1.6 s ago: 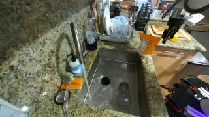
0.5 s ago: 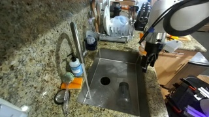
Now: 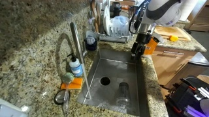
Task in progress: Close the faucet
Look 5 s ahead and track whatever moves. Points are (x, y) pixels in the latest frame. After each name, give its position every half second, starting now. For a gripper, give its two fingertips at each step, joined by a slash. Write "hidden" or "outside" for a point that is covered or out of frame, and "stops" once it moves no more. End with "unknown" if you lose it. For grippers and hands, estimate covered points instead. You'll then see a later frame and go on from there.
gripper: (137, 60)/(132, 60) (135, 61)/(129, 66) (145, 73)/(141, 80) (150, 78)/(147, 88) (160, 78)/(163, 91) (177, 74)/(185, 92) (169, 62)/(181, 76) (156, 53)/(167, 66) (141, 49)/(152, 58) (122, 45)/(133, 51) (117, 51)/(127, 57)

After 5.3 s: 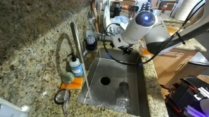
gripper: (112, 48)/(122, 53) (110, 44)/(118, 49) (103, 48)/(112, 54) (100, 40)/(108, 49) (100, 39)/(107, 47) (92, 45)/(98, 52) (91, 45)/(97, 52) (83, 40)/(89, 48) (80, 36)/(86, 45) (80, 32)/(84, 43) (82, 32)/(86, 42)

